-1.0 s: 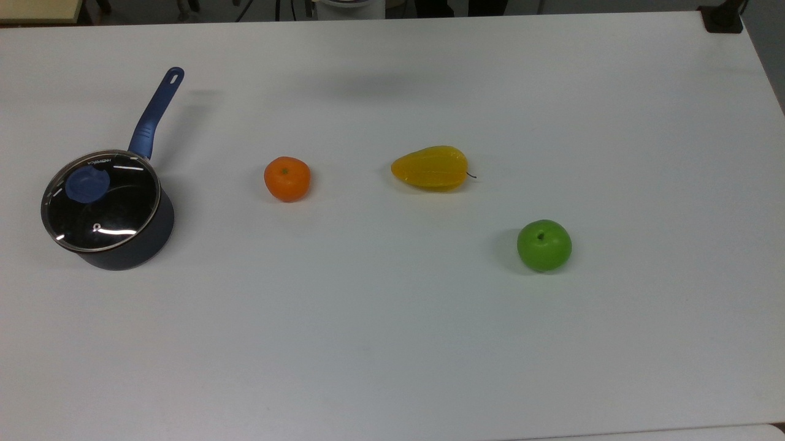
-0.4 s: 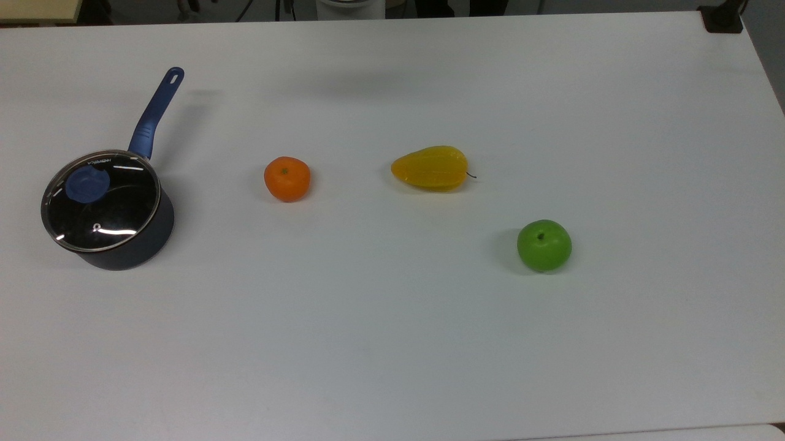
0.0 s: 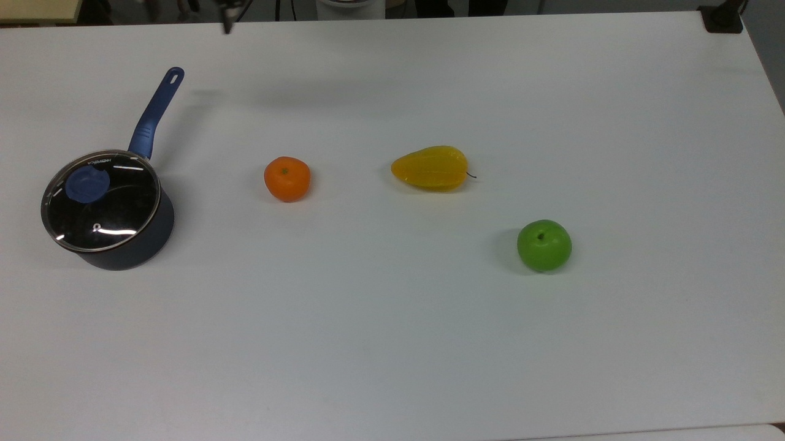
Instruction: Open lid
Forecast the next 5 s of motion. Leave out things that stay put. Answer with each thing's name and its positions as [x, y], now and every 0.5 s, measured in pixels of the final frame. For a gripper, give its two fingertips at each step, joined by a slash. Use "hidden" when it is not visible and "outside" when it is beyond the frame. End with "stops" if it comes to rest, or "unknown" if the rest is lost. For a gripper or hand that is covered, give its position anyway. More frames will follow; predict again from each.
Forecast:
glass pot lid with blue knob: [102, 201] [102, 201] [102, 201] [102, 201] [102, 201] [101, 201] [113, 203] [161, 211] [249, 223] [346, 236] [361, 243]
black two-finger gripper: [153, 18]/[227, 32] [59, 67]/[126, 88] [38, 124]/[98, 147] [44, 163]/[102, 185] [58, 175]/[112, 192] [62, 179]/[109, 193] [77, 181]/[119, 194] [126, 187]/[171, 205] [217, 206]/[263, 220] [321, 224]/[365, 234] [337, 233]/[380, 242]

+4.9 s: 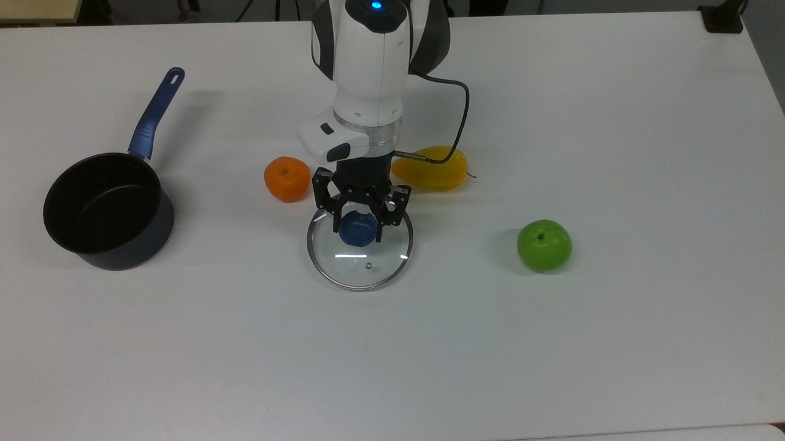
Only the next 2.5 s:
black two-finger gripper: [336, 232]/[379, 241] [342, 236]/[385, 245] [340, 232]/[397, 244] [308, 184]/[372, 201] [258, 90]/[329, 103] outside

